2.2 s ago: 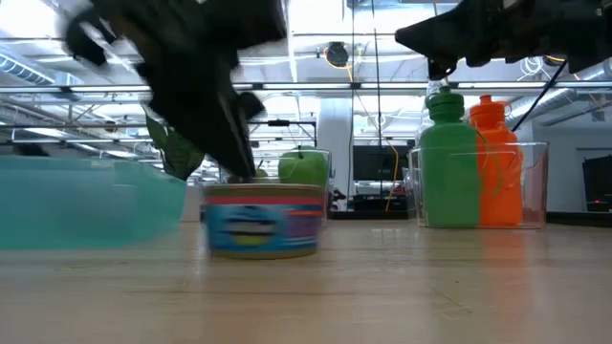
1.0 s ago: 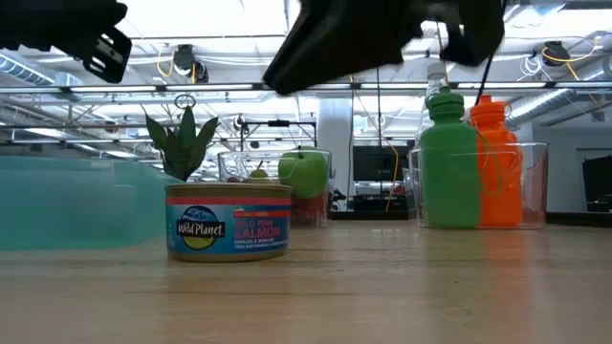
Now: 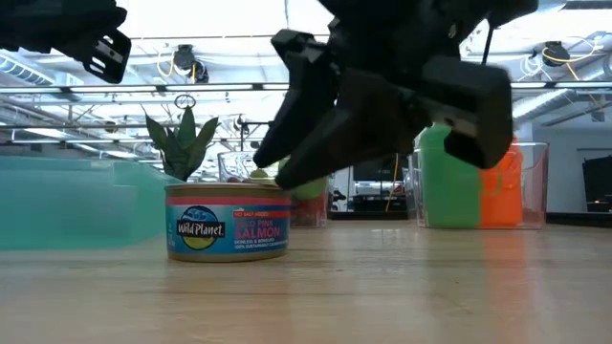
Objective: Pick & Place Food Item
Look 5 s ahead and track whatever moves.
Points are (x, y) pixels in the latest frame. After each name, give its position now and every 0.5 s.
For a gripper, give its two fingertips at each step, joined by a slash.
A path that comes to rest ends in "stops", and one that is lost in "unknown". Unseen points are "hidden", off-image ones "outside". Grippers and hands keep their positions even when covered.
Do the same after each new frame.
blue salmon can: (229, 223) (241, 221) (253, 219) (259, 214) (261, 205) (264, 200) (262, 181) (258, 167) (255, 161) (217, 104) (144, 91)
robot's left gripper: (120, 7)/outside (120, 14)/(109, 6) (122, 16)/(112, 8) (129, 21)/(120, 13) (153, 53)/(144, 48) (193, 91)/(119, 88) (238, 133)/(202, 164) (264, 145)/(254, 186) (269, 150)/(264, 169) (243, 120)/(239, 142) (156, 64)/(148, 79)
robot's right gripper: (285, 182)/(266, 166) (287, 202)/(272, 185) (278, 206)/(272, 196) (269, 190)/(269, 190) (260, 162)/(260, 162) (259, 162)/(259, 162) (257, 116)/(257, 116) (254, 112)/(254, 112) (248, 101)/(248, 101) (253, 11)/(252, 15) (326, 20)/(321, 25)

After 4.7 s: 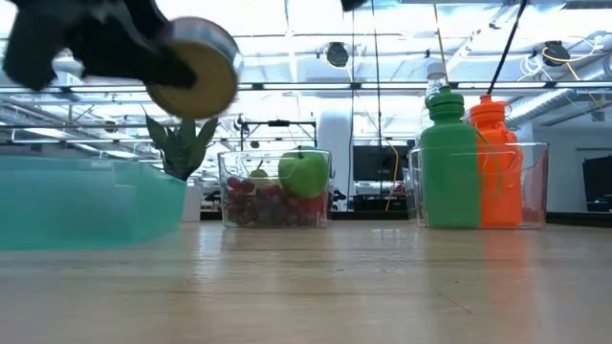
blue salmon can: (193, 68) (112, 106) (114, 139) (116, 167) (121, 178) hidden hidden hidden hidden hidden hidden
robot's left gripper: (209, 69)/(204, 87) (122, 101)/(110, 117) (114, 143)/(103, 162) (120, 161)/(108, 179) (123, 174)/(110, 196) (124, 168)/(83, 209) (132, 127)/(92, 152) outside (143, 8)/(134, 4) (107, 6)/(97, 1) (119, 78)/(112, 75)
robot's right gripper: outside (340, 12)/(335, 18) outside (354, 1)/(354, 1) (354, 0)/(354, 0) (354, 0)/(354, 1) (356, 7)/(356, 7) (356, 6)/(356, 6) (356, 4)/(355, 4) (359, 16)/(358, 16) (353, 4)/(353, 5)

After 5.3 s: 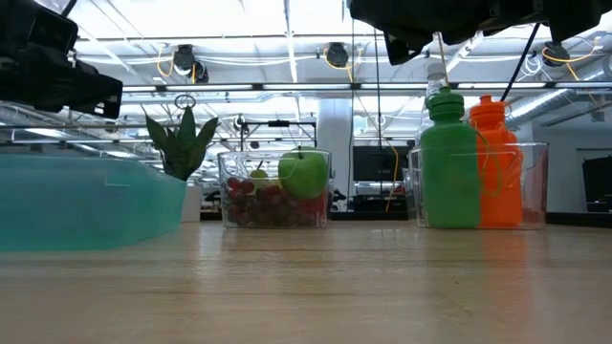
orange fruit: hidden hidden hidden hidden hidden hidden hidden hidden (471, 14) (297, 40) (270, 127)
robot's left gripper: (116, 85)/(108, 83) (138, 90)/(132, 87) (134, 87)/(128, 84) (132, 77)/(126, 74) stops
robot's right gripper: (353, 5)/(353, 5) (354, 8)/(353, 8) (355, 12)/(354, 13) (356, 20)/(356, 20) outside outside outside outside outside/(479, 127) (284, 40)/(292, 56) (255, 125)/(267, 130)

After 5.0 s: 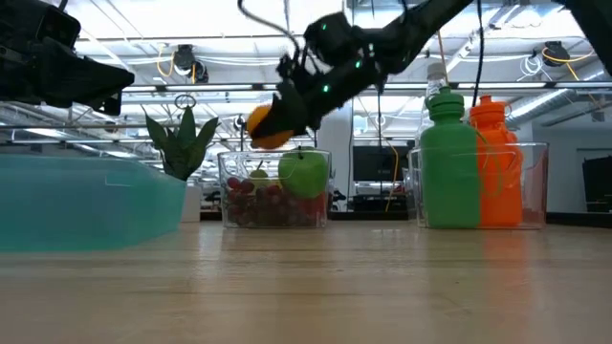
orange fruit: (270, 127) (271, 164) (259, 174) stops
robot's right gripper: (255, 125)/(267, 130) (255, 152)/(273, 153) (286, 14)/(296, 34) outside (498, 4)/(498, 4) (487, 73)/(487, 73) (499, 70)/(499, 70) stops

